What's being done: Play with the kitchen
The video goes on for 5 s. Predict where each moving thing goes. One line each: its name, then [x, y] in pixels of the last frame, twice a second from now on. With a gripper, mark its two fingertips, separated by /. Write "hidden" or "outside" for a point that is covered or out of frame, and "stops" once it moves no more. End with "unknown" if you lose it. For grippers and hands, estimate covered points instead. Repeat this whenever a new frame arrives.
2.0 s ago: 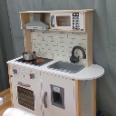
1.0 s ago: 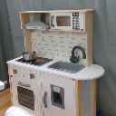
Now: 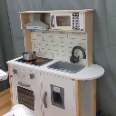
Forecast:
white robot gripper: [1, 67]/[9, 72] [1, 61]/[9, 67] [1, 55]/[9, 61] [2, 50]/[9, 57] [4, 47]/[11, 55] [7, 46]/[12, 55] [11, 43]/[15, 53] [18, 39]/[20, 49] [20, 40]/[21, 50] [21, 41]/[21, 51] [23, 43]/[22, 52]

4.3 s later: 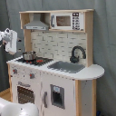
white robot gripper: [21, 41]/[20, 51] [22, 42]/[22, 52] [24, 43]/[23, 53] [25, 45]/[23, 53] [27, 47]/[24, 54] [28, 48]/[25, 55] [28, 49]/[25, 56] [29, 51]/[26, 56] [29, 52]/[26, 57] [28, 53]/[26, 57] [28, 54]/[26, 57]

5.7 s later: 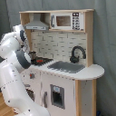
small steel pot: [29, 56] [31, 55] [32, 54] [34, 54] [36, 54] [38, 55] [39, 56] [38, 57] [38, 59] [38, 60] [40, 61]
white robot gripper: [29, 55]/[28, 57] [30, 54]/[29, 55] [31, 53]/[30, 54] [32, 52]/[31, 53] [34, 53]/[33, 54] [36, 53]/[35, 54] [36, 54]/[35, 55] [35, 55]/[34, 56] [35, 57]/[34, 57] [35, 58]/[34, 59] [36, 59]/[35, 60]

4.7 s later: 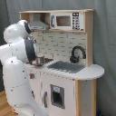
small steel pot: [38, 61] [40, 61] [44, 59] [48, 57] [52, 57] [56, 60] [61, 62] [64, 64] [65, 65] [64, 67] [63, 68]
white robot gripper: [35, 59]/[34, 60] [37, 59]/[36, 60] [40, 58]/[39, 58] [45, 55]/[44, 56] [48, 56]/[48, 57] [52, 58]/[51, 59] [56, 61]/[55, 62] [60, 63]/[59, 64] [60, 65]/[59, 66] [60, 66]/[58, 67] [63, 65]/[56, 68]

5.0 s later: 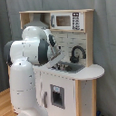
white robot gripper: [63, 65]/[56, 68] [58, 59]/[51, 63] [53, 53]/[46, 57] [48, 48]/[40, 53] [42, 46]/[35, 51] [37, 45]/[30, 50] [31, 47]/[25, 53] [26, 50]/[21, 57] [20, 54]/[17, 62] [17, 59]/[15, 66] [14, 63]/[13, 71]

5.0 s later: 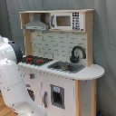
white robot gripper: [14, 63]/[13, 71] [12, 66]/[12, 74] [11, 69]/[11, 78] [10, 70]/[11, 79] [10, 72]/[11, 80] [10, 72]/[12, 81] [11, 73]/[13, 82] [12, 75]/[14, 83] [13, 76]/[15, 84] [15, 77]/[17, 85] [17, 79]/[18, 87]

